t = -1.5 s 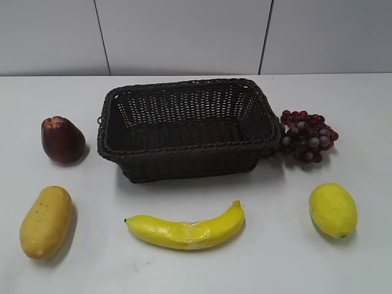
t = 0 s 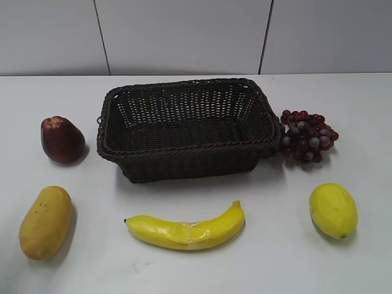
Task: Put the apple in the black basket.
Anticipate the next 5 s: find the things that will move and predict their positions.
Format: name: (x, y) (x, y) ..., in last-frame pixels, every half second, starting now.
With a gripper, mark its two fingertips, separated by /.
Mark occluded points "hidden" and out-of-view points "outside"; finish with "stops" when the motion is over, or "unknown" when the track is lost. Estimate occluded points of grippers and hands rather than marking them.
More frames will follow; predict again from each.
dark red apple: (63, 140) (63, 140) (63, 140) (63, 140) (66, 75) (134, 71) (175, 117) (171, 131) stops
robot's left gripper: outside (32, 102)/(69, 105) (48, 117)/(81, 123) (54, 126)/(82, 131) (40, 75)/(71, 80) (127, 30)/(159, 38) (167, 107)/(193, 118) (164, 115)/(191, 129) (161, 50)/(193, 64) outside outside

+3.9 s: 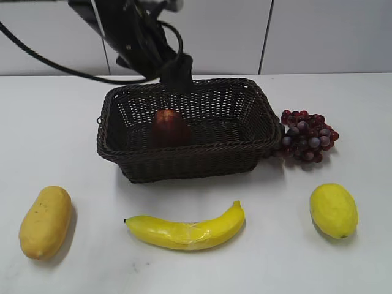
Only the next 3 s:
robot's left gripper: (163, 70)/(194, 83) outside outside stops

